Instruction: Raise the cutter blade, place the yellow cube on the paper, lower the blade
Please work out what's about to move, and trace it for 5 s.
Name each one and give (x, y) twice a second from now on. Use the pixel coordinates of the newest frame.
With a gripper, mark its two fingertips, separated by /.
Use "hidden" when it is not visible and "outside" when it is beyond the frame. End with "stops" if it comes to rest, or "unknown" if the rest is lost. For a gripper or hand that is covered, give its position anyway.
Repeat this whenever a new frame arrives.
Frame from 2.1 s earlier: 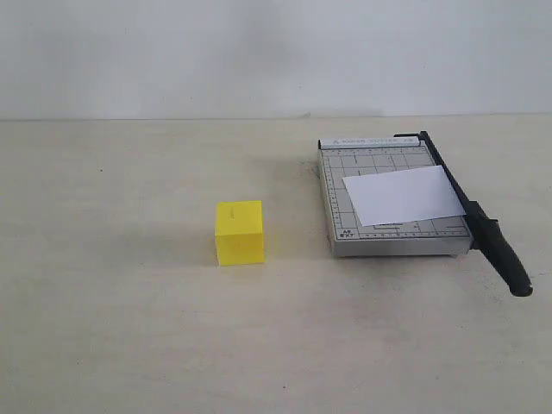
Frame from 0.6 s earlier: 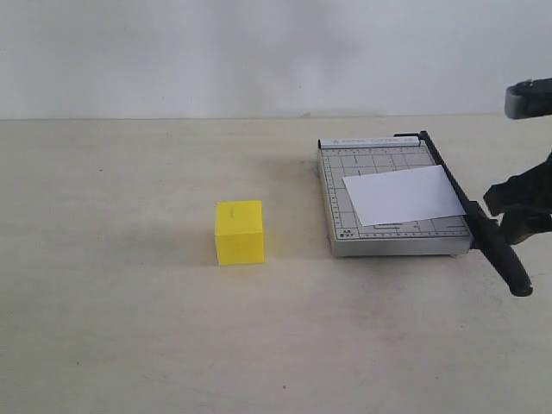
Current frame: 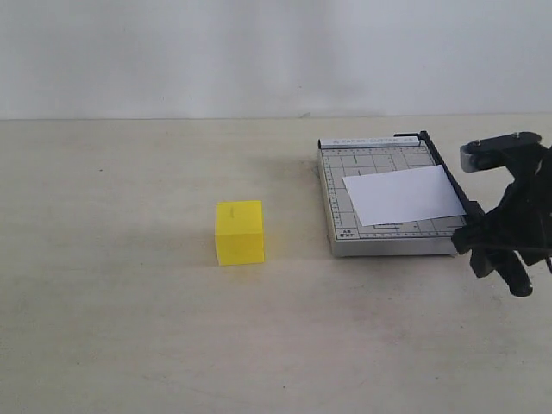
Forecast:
black cutter blade arm: (480, 219) (480, 219) (487, 180) (492, 157) stops
robot's right gripper: (410, 217)/(449, 204) (418, 226)/(435, 221) (423, 177)/(440, 173) (408, 101)/(449, 90) (486, 123)/(512, 119) outside (538, 151)/(538, 151) (528, 152)/(528, 153) (524, 172)/(524, 172) outside outside

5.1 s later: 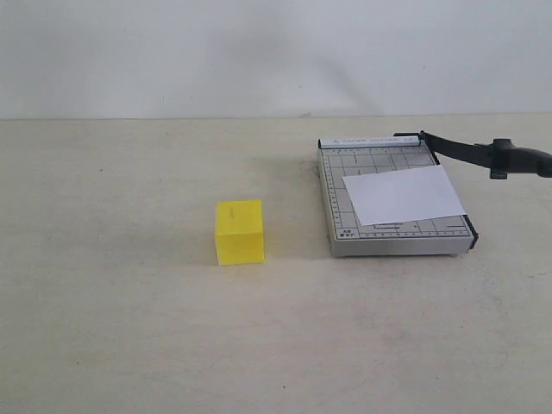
robot's left gripper: outside outside outside outside outside outside outside outside outside (11, 58)/(14, 59) (221, 129)/(223, 131)

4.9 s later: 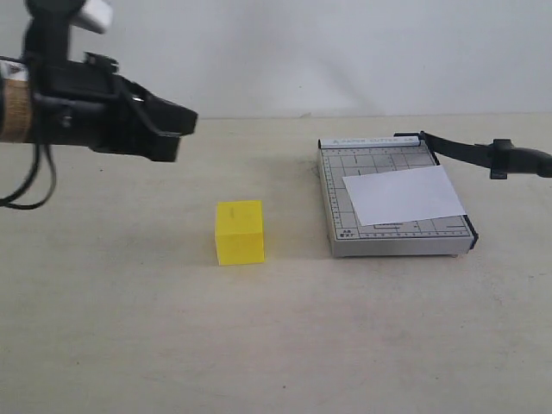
white paper sheet: (404, 196) (404, 196) (404, 196) (404, 196) (404, 196) (404, 196) (405, 195) (412, 194) (435, 195) stops
robot's left gripper: (188, 119)/(190, 121) (307, 144)/(310, 145) (366, 144)/(369, 145) (365, 177)/(367, 178) (369, 171)/(372, 173) (370, 180)/(372, 182) (378, 186)/(380, 188) (384, 190)/(386, 192) (405, 193)/(408, 195) (407, 188)/(410, 190) (390, 124)/(427, 137)

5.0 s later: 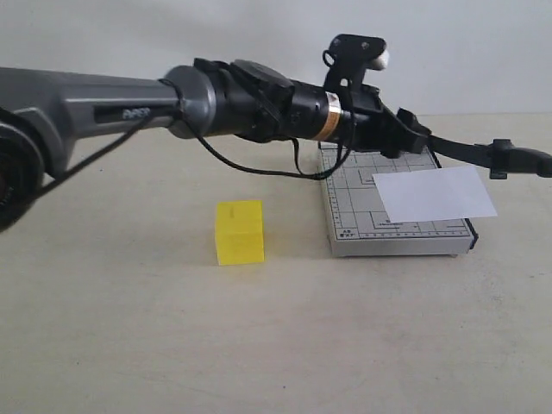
yellow cube: (239, 232) (239, 232) (239, 232) (239, 232) (239, 232) (239, 232) (239, 232) (239, 232) (239, 232) (242, 234) (257, 243)
robot's left gripper: (390, 124)/(427, 137) (257, 128)/(294, 135) (199, 155)/(241, 158) (207, 192)/(268, 186) (212, 192)/(264, 188) (223, 199)/(276, 195) (212, 195)/(276, 193) (206, 218)/(270, 218) (219, 207)/(281, 207) (240, 207)/(285, 204) (256, 215)/(295, 213)

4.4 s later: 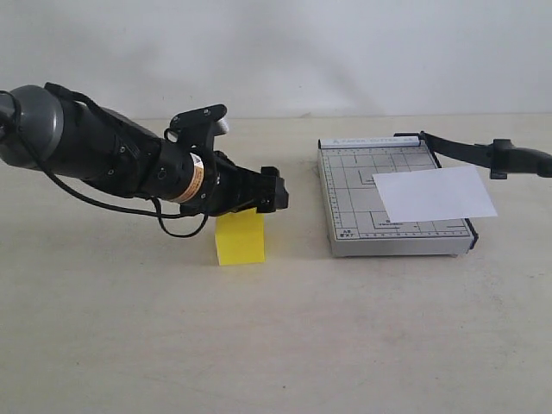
yellow cube: (239, 232) (254, 241) (269, 250) stops
robot's left gripper: (231, 205)/(288, 202) (256, 214)/(292, 212) (262, 222)/(310, 220) (248, 172)/(296, 162) (204, 181)/(255, 181) (235, 181)/(291, 194) (230, 196)/(290, 204) (231, 217)/(291, 221) (254, 211)/(319, 216) (247, 207)/(314, 215) (236, 219)/(304, 225)

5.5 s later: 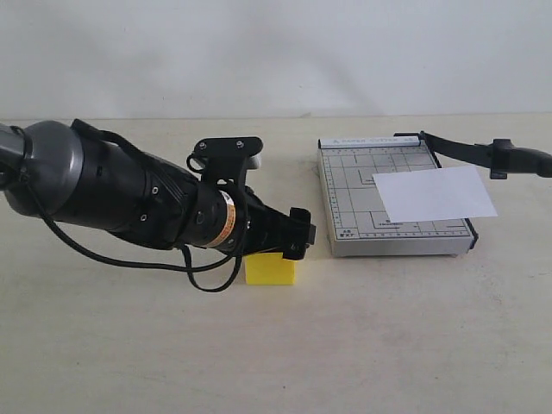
yellow cube: (270, 251) (270, 251) (270, 251) (267, 248) (273, 215) (319, 153) (359, 133) (381, 144) (403, 155) (383, 140) (297, 144)
robot's left gripper: (242, 233)/(308, 240) (242, 233)/(308, 241) (243, 235)/(309, 242) (248, 233)/(295, 238) (253, 189)/(299, 205) (307, 120)/(354, 135) (361, 112)/(407, 126) (396, 135)/(441, 153) (396, 135)/(441, 154) (389, 130)/(433, 152) (278, 112)/(326, 133)

